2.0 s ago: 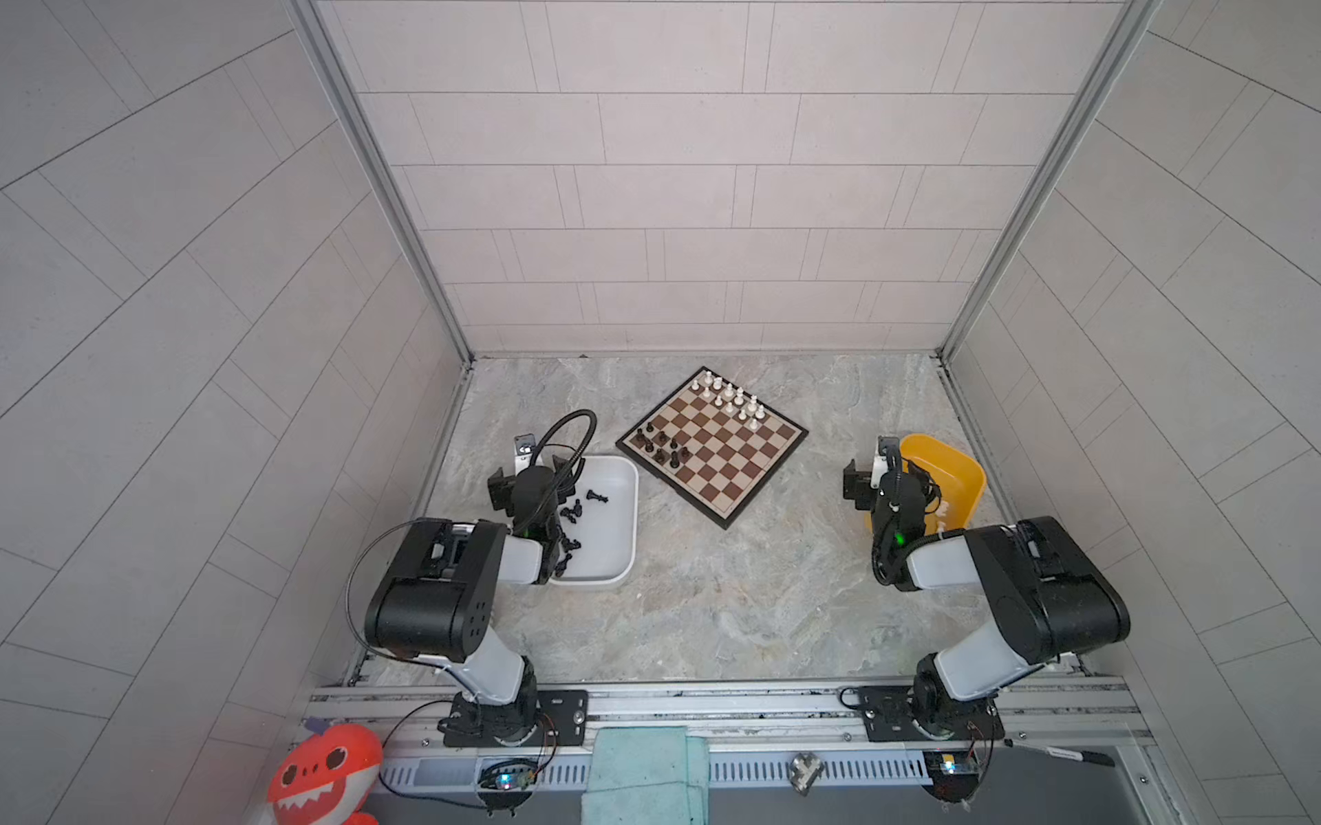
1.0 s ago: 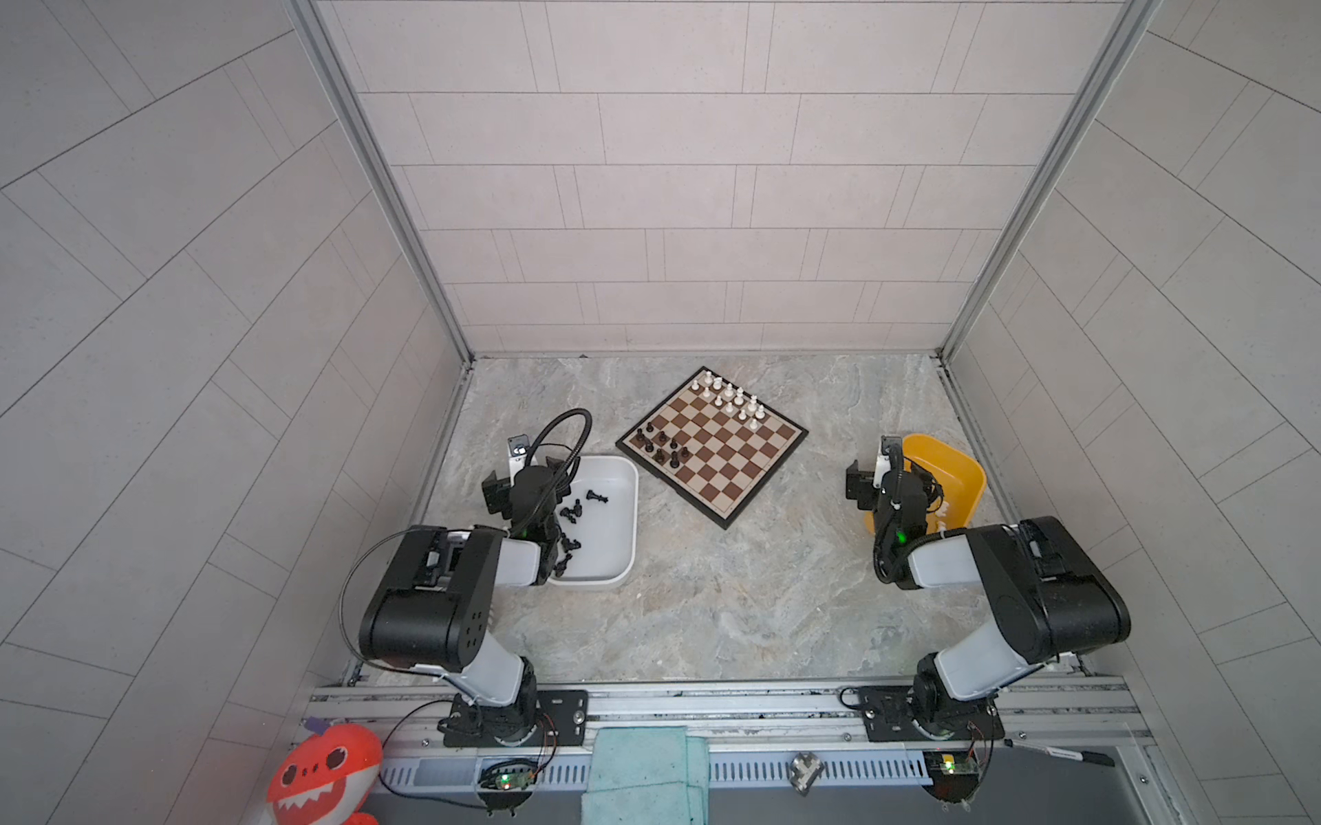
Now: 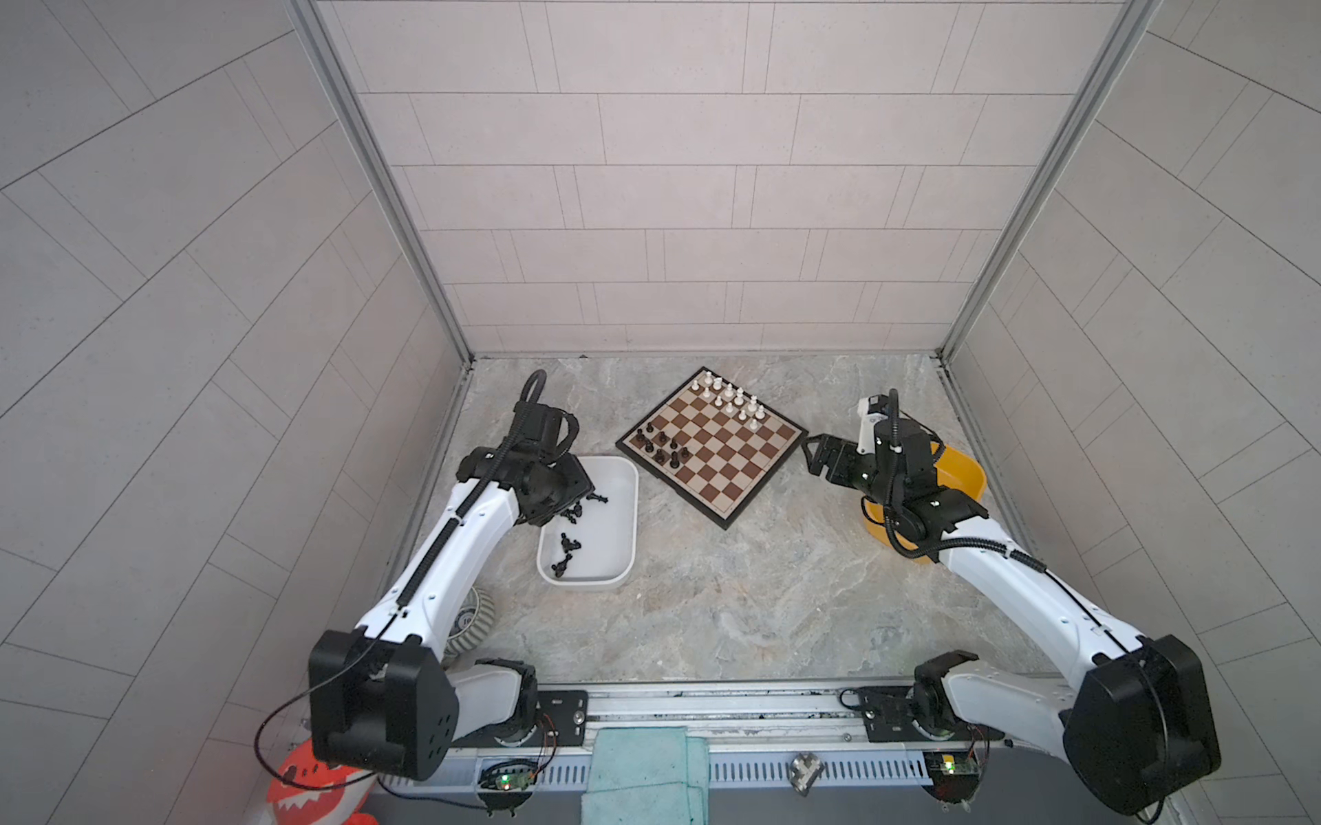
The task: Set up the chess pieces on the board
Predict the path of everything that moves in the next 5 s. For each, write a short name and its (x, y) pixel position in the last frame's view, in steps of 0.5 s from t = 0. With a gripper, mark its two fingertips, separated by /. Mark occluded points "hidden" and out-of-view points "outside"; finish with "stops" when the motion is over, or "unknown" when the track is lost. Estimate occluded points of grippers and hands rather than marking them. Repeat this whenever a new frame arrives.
black chess piece: (597, 495) (597, 495) (597, 495) (597, 495) (597, 495) (598, 493) (601, 481) (633, 470) (644, 468) stops
left gripper: (572, 514)/(592, 491) (580, 505)/(603, 481) (584, 501)/(599, 485) (586, 499)/(597, 488) (588, 497)/(595, 490) (589, 495)/(596, 489) (592, 483)/(599, 476) (623, 474)/(628, 466) stops
right gripper: (809, 468)/(807, 437) (786, 501)/(776, 472) (784, 505)/(772, 476) (784, 506)/(771, 477) (784, 507)/(770, 478) (787, 507)/(772, 477) (789, 507)/(772, 476) (713, 513)/(695, 483) (675, 500)/(654, 471) (663, 489)/(647, 468) (649, 475)/(648, 466)

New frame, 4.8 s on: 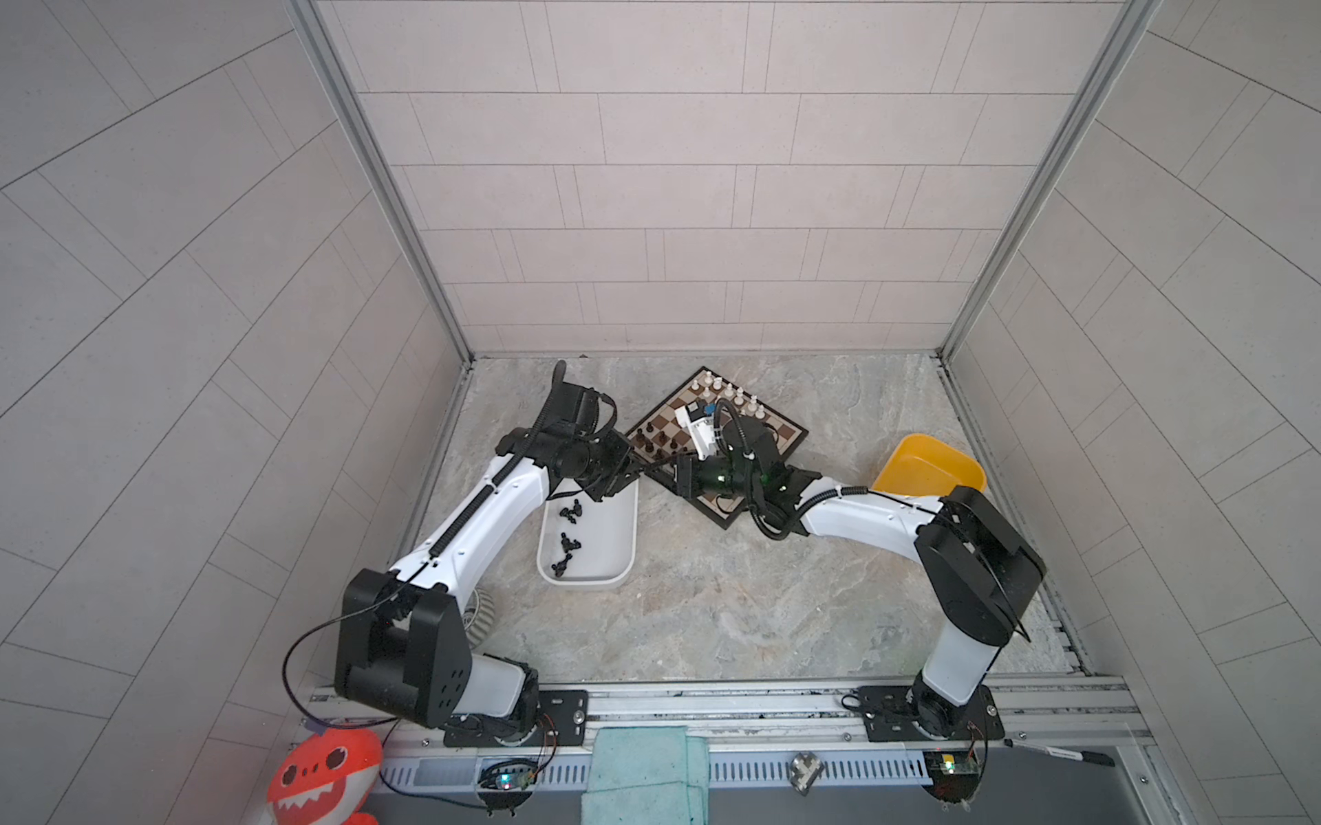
black chess piece: (644, 468) (644, 468) (644, 468) (644, 468) (653, 465) (668, 459) (683, 454) hidden hidden hidden hidden
left gripper: (634, 472)/(638, 464) (634, 472)/(638, 464) (634, 472)/(638, 464) (634, 474)/(638, 464) (633, 472)/(640, 458) (631, 467)/(643, 448) (630, 462)/(646, 437) (623, 500)/(630, 473) (617, 530)/(617, 501) stops
right gripper: (650, 476)/(648, 466) (646, 472)/(648, 466) (646, 472)/(648, 466) (646, 472)/(648, 466) (656, 469)/(658, 462) (673, 462)/(675, 456) (689, 456)/(691, 450) (684, 460)/(689, 456) (679, 465)/(687, 463) stops

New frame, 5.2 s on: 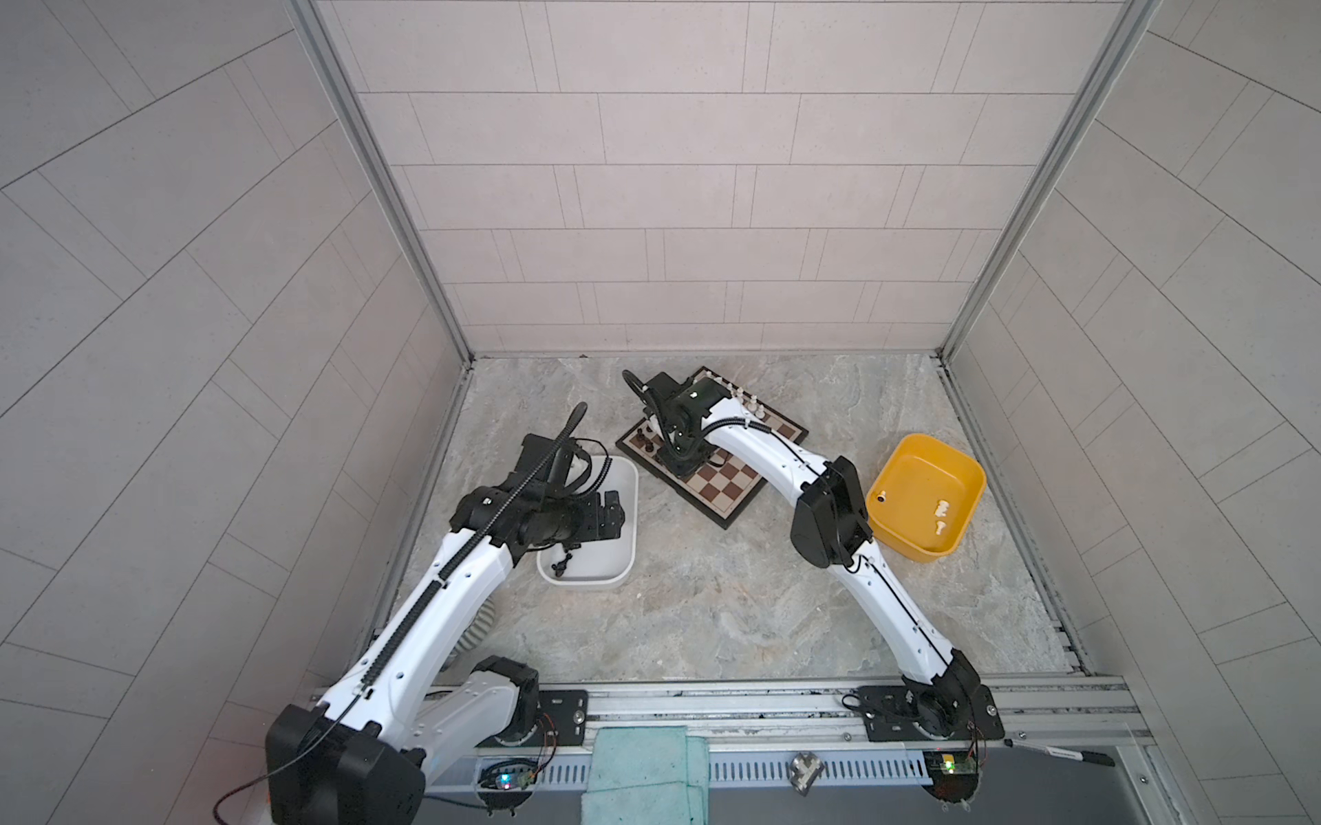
left gripper: (617, 530)/(617, 501) (617, 530)/(617, 501) (597, 525)/(610, 496) (577, 521)/(603, 492) (567, 520)/(600, 490) (575, 523)/(608, 493) (590, 517)/(621, 490) (584, 514)/(613, 487) (580, 514)/(611, 487) (576, 517)/(607, 489) (586, 502)/(598, 491)
right gripper: (679, 472)/(687, 470) (675, 474)/(691, 468) (707, 478)/(711, 467) (740, 482)/(731, 467) (757, 485)/(740, 466) stops

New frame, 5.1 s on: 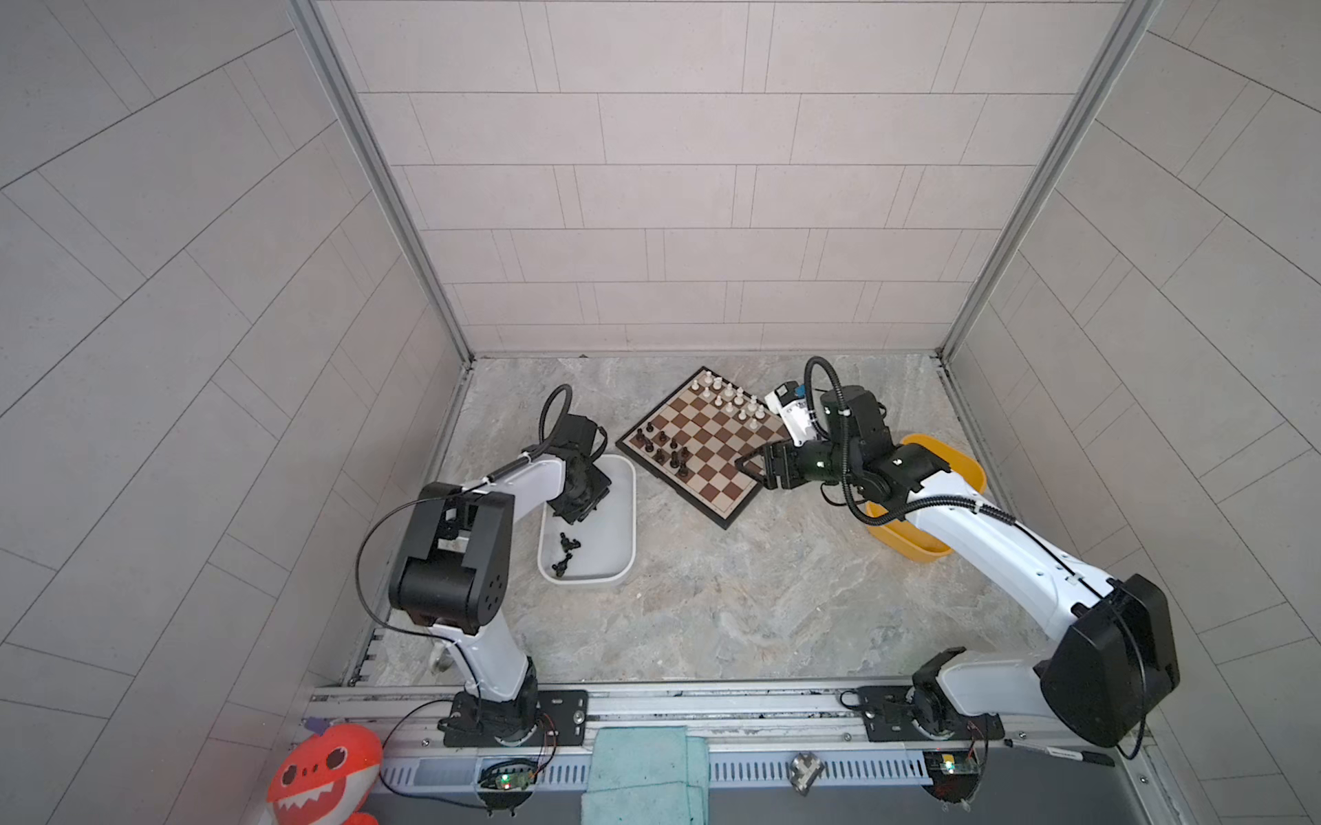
black chess piece: hidden (605, 485) (605, 485) (615, 474) (637, 469) (644, 468) (650, 465) (656, 462) hidden hidden hidden
black chess piece: (590, 503) (590, 503) (590, 503) hidden hidden hidden hidden hidden hidden (609, 483) (609, 483)
left gripper: (588, 499)/(597, 491) (592, 493)/(599, 485) (592, 493)/(599, 485) (606, 477)/(612, 469) (628, 472)/(632, 464) (634, 472)/(638, 464) (631, 481)/(637, 455) (625, 494)/(630, 453) (617, 506)/(617, 473) (613, 514)/(609, 485) (613, 514)/(609, 485)
right gripper: (753, 481)/(735, 464) (753, 481)/(735, 464) (753, 481)/(735, 464) (715, 493)/(695, 471) (677, 493)/(658, 471) (654, 479)/(648, 466) (653, 469)/(655, 463) (668, 469)/(671, 464) (685, 476)/(691, 473) (693, 483)/(701, 481) (689, 485)/(698, 483)

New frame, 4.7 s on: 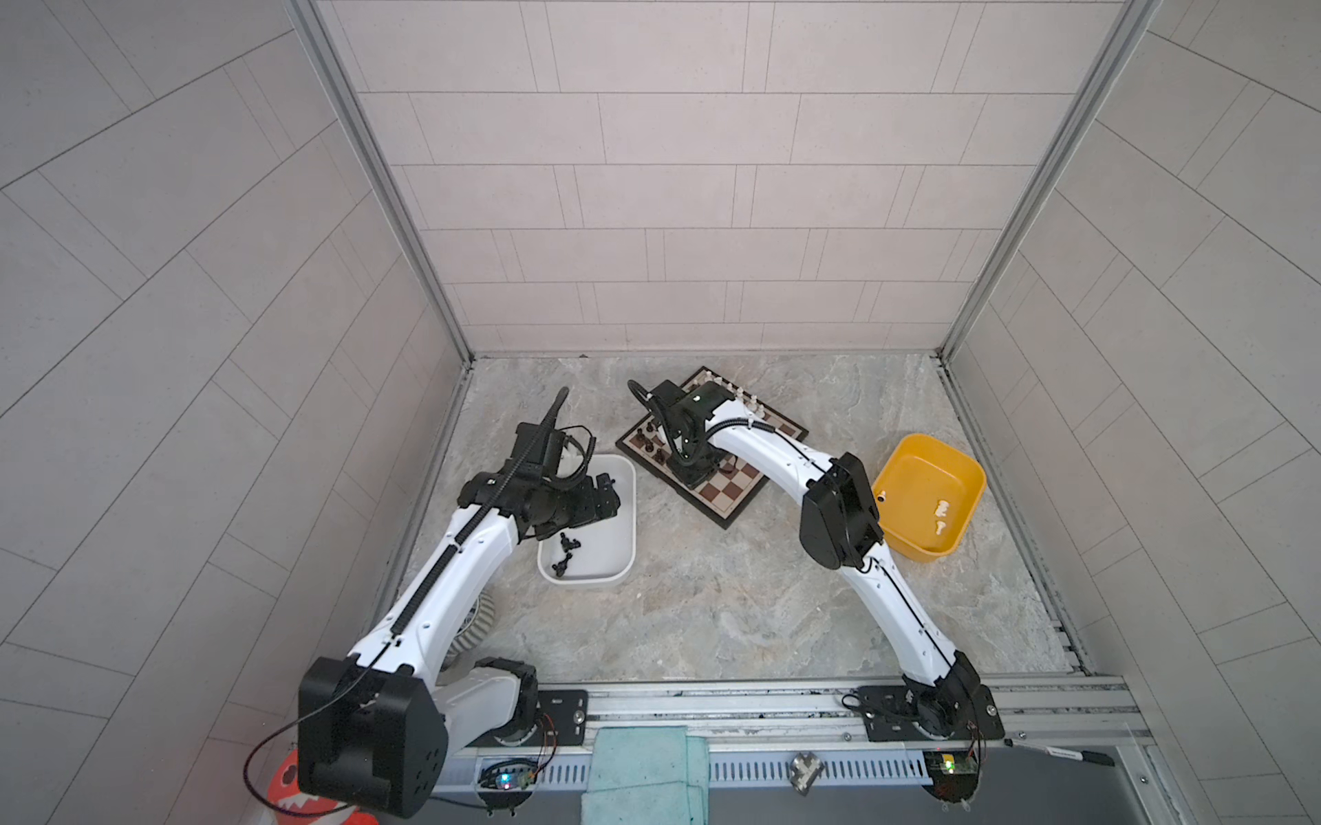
left gripper: (613, 514)/(609, 485) (613, 514)/(609, 485) (611, 511)/(607, 483) (595, 502)/(611, 485) (579, 493)/(614, 488) (576, 487)/(614, 485) (576, 486)/(612, 484) (577, 486)/(611, 482) (577, 486)/(610, 482) (571, 496)/(608, 492) (576, 505)/(614, 502)
right gripper: (689, 485)/(698, 483) (689, 485)/(698, 483) (685, 485)/(704, 478) (732, 493)/(732, 479) (779, 502)/(760, 480) stops

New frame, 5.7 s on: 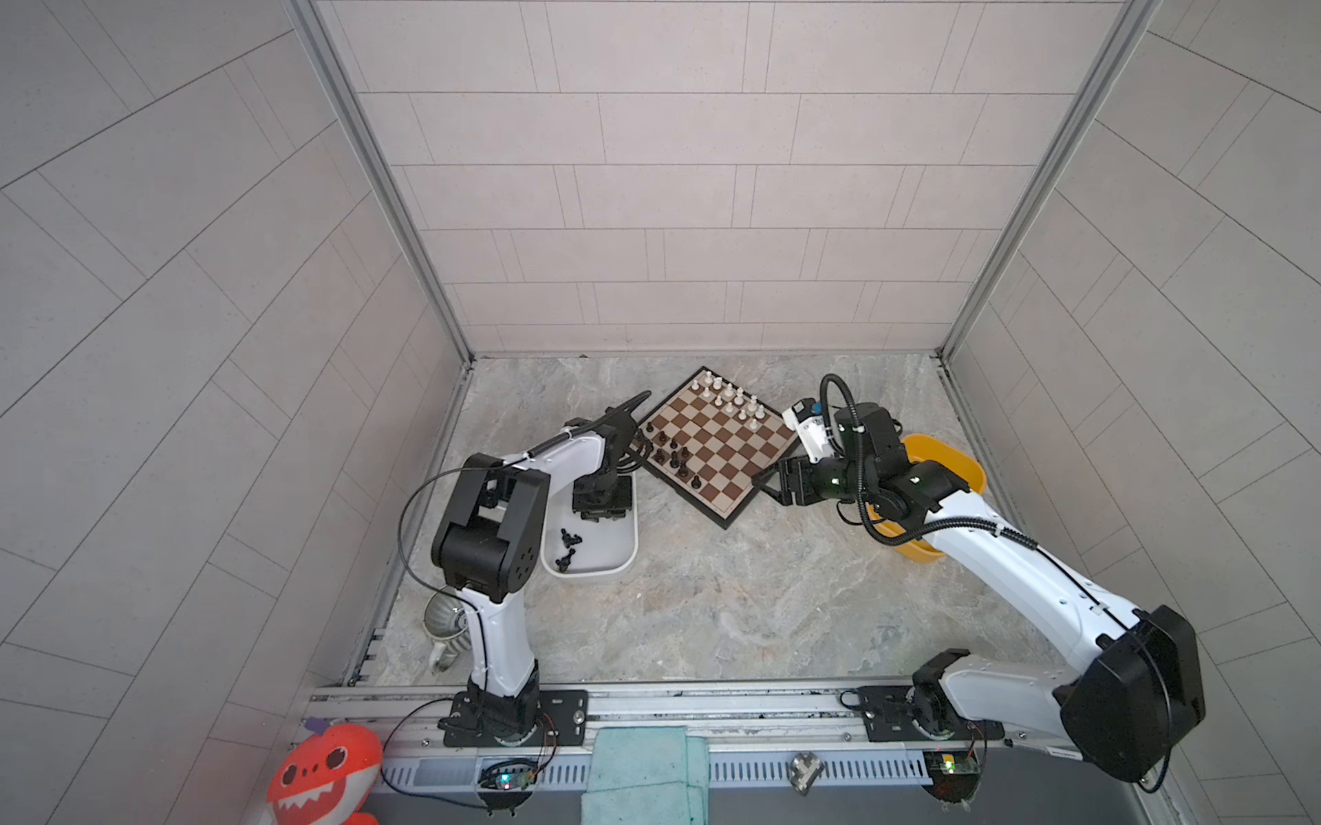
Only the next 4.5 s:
left gripper: (584, 518)/(623, 516) (590, 518)/(623, 510) (593, 515)/(610, 511) (639, 500)/(645, 495) (702, 483)/(701, 472) (715, 483)/(713, 473) (716, 483)/(714, 474) (716, 488)/(709, 473) (714, 500)/(694, 468) (635, 526)/(636, 495)
right gripper: (776, 501)/(751, 481) (776, 501)/(751, 481) (776, 503)/(750, 482) (775, 482)/(748, 461) (768, 459)/(743, 438) (745, 478)/(725, 463) (729, 480)/(721, 469) (720, 478)/(722, 470) (720, 478)/(722, 470) (718, 490)/(724, 486)

